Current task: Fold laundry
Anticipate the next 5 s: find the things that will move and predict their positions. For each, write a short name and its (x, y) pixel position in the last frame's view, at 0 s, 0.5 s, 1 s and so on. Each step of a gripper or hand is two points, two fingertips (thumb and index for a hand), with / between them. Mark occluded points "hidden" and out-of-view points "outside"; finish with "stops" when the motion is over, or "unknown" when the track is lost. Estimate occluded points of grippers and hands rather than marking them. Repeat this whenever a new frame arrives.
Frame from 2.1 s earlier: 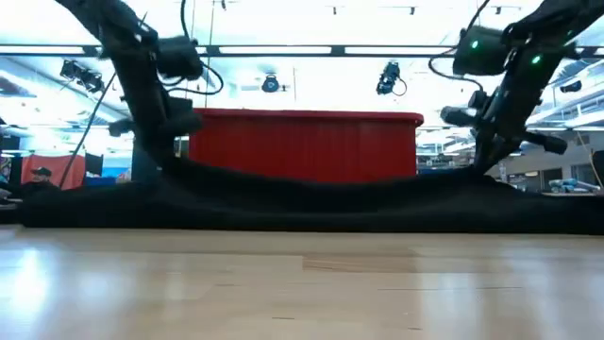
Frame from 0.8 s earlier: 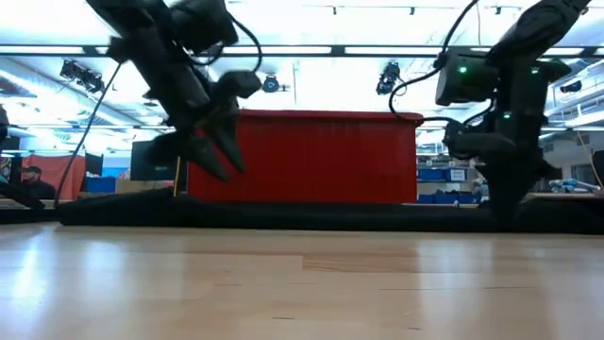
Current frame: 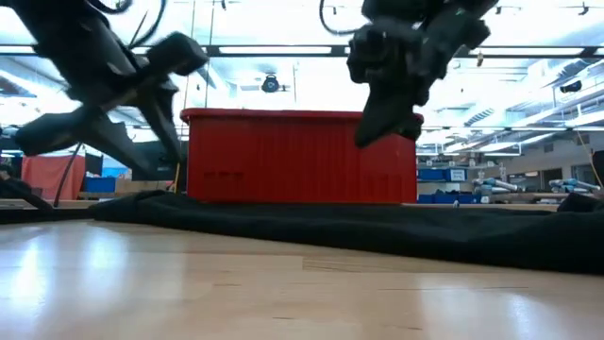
black garment: (368, 230) (368, 230) (415, 242) (420, 245) (420, 245) (421, 239) (376, 185) (323, 127) (281, 87) (315, 148) (314, 181)
robot's left gripper: (159, 176)/(186, 160) (195, 237)/(244, 210) (199, 239)/(237, 221) (196, 237)/(235, 213) (246, 251)/(286, 219) (276, 236)/(281, 232) (304, 75)/(304, 74) (272, 17)/(272, 16) outside (228, 31)/(229, 28) (216, 178)/(220, 176)
robot's right gripper: (360, 141)/(362, 146) (366, 206)/(375, 212) (412, 188)/(417, 204) (396, 185)/(408, 204) (369, 204)/(387, 227) (362, 215)/(365, 223) (364, 92)/(364, 94) (344, 40)/(344, 42) (349, 11)/(349, 13) (386, 63)/(387, 67) (323, 180)/(326, 184)

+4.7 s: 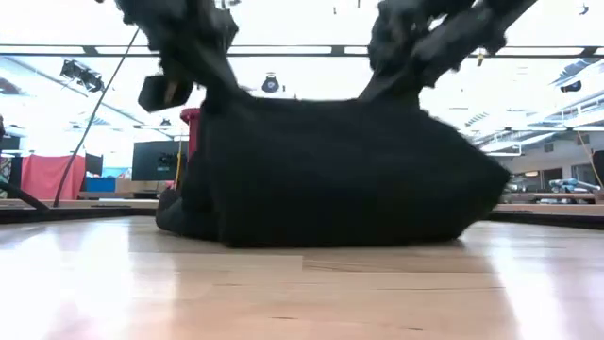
black garment: (328, 172) (304, 187) (280, 202) (285, 201) (298, 196) (267, 210) (263, 210) (267, 213) (268, 214) (211, 212) (153, 210)
robot's left gripper: (238, 102)/(239, 101) (211, 185)/(222, 181) (191, 135)/(215, 119) (182, 218)/(221, 191) (256, 204)/(262, 196) (240, 188)/(244, 181) (232, 171)/(248, 142) (257, 69)/(262, 45) (292, 139)/(301, 118) (230, 220)/(246, 207) (111, 161)/(123, 153)
robot's right gripper: (355, 116)/(356, 118) (324, 203)/(334, 214) (321, 128)/(331, 147) (325, 175)/(335, 194) (311, 201)/(321, 217) (347, 166)/(357, 182) (378, 179)/(388, 191) (366, 160)/(375, 177) (351, 90)/(357, 108) (361, 80)/(367, 97) (361, 72)/(365, 90)

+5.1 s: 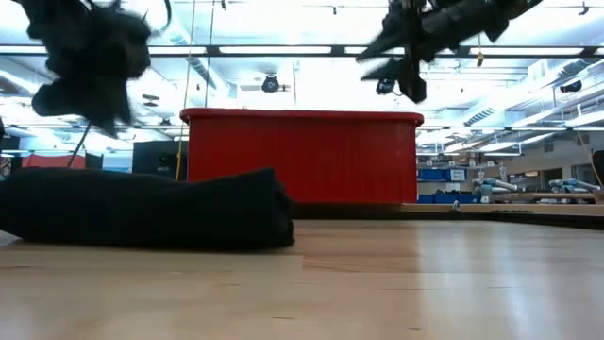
black garment: (142, 210) (142, 210) (142, 210) (90, 212) (84, 210) (78, 209) stops
robot's left gripper: (121, 137)/(134, 125) (219, 102)/(230, 84) (253, 150)/(267, 131) (131, 217)/(144, 206) (178, 86)/(189, 65) (251, 42)/(257, 29) (262, 106)/(268, 98) (258, 117)/(263, 109) (244, 128)/(247, 121) (246, 126)/(248, 118) (256, 117)/(257, 107)
robot's right gripper: (357, 59)/(361, 78) (345, 20)/(348, 37) (356, 46)/(360, 61) (371, 56)/(376, 73) (348, 10)/(348, 32) (327, 33)/(331, 49) (342, 100)/(351, 105) (340, 122)/(350, 128) (330, 94)/(338, 99) (312, 131)/(322, 136) (307, 153)/(318, 157)

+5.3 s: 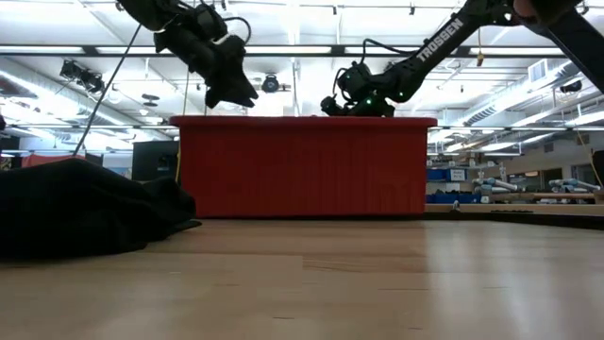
red plastic bin: (303, 165) (303, 166) (303, 168) (303, 161) (304, 156) stops
white garment: hidden hidden hidden hidden hidden hidden hidden (289, 87) (286, 68) (297, 59) (292, 51)
person's hand: outside outside outside outside outside outside outside (462, 190)/(463, 197) (449, 120)/(445, 126) (451, 122)/(450, 127) (455, 126)/(453, 130)
robot's left gripper: (254, 107)/(258, 99) (250, 153)/(257, 148) (258, 163)/(265, 159) (257, 161)/(264, 159) (270, 162)/(278, 159) (272, 186)/(273, 186) (287, 95)/(287, 95) outside outside outside outside
robot's right gripper: (306, 152)/(317, 156) (308, 115)/(320, 119) (319, 88)/(330, 93) (332, 84)/(344, 89) (338, 86)/(349, 91) (340, 88)/(352, 93) (340, 87)/(353, 94) (358, 47)/(368, 56) (353, 34)/(361, 47) (387, 8)/(390, 25) (388, 4)/(390, 21)

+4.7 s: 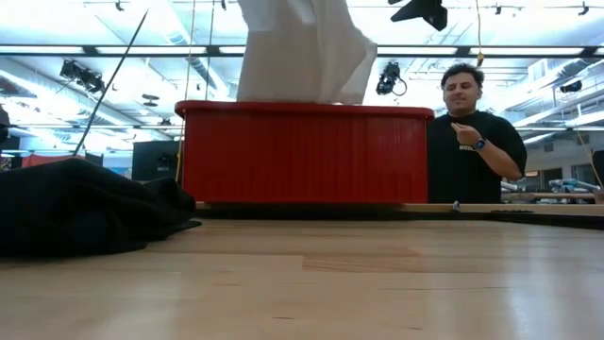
white garment: (302, 55) (285, 49) (260, 127) (332, 153) (349, 151) (354, 189) stops
person's hand: (452, 123)/(452, 127) (457, 127)/(454, 132) (461, 148)/(457, 154) (459, 192)/(455, 199) stops
robot's left gripper: outside outside outside outside (339, 18)/(344, 9) (300, 92)/(314, 80) (304, 147)/(315, 139) (309, 147)/(317, 138) (305, 121)/(307, 111) (327, 119)/(327, 107) (357, 114)/(365, 99)
robot's right gripper: (390, 3)/(392, 20) (388, 2)/(390, 20) (395, 16)/(398, 32) (424, 43)/(429, 56) (447, 52)/(453, 63) (448, 56)/(455, 66) (441, 98)/(450, 109) (396, 96)/(409, 108) (395, 130)/(408, 142) (388, 133)/(399, 149) (427, 145)/(440, 161)

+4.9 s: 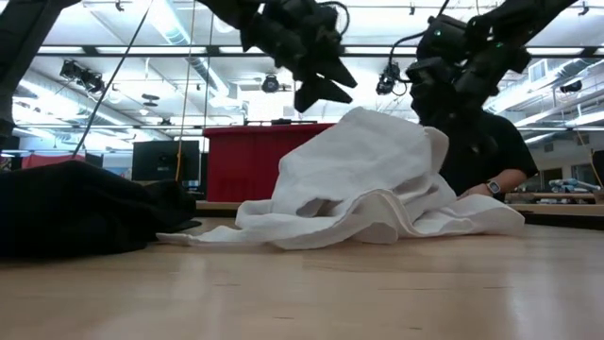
white garment: (356, 188) (366, 179) (359, 159) (344, 145) (319, 138) (297, 136) (293, 140) (293, 156) (299, 176) (302, 187) (302, 187)
robot's left gripper: (353, 102)/(358, 87) (363, 125)/(373, 108) (368, 25)/(369, 25) outside outside outside outside outside (276, 69)/(288, 58) (324, 85)/(329, 71) (331, 145)/(339, 137)
robot's right gripper: (416, 146)/(430, 162) (447, 129)/(455, 150) (455, 89)/(459, 111) (443, 62)/(451, 77) (384, 32)/(391, 52) (368, 57)/(376, 79) (405, 99)/(416, 114) (410, 77)/(419, 93) (411, 97)/(421, 111) (451, 115)/(460, 127) (450, 111)/(464, 124)

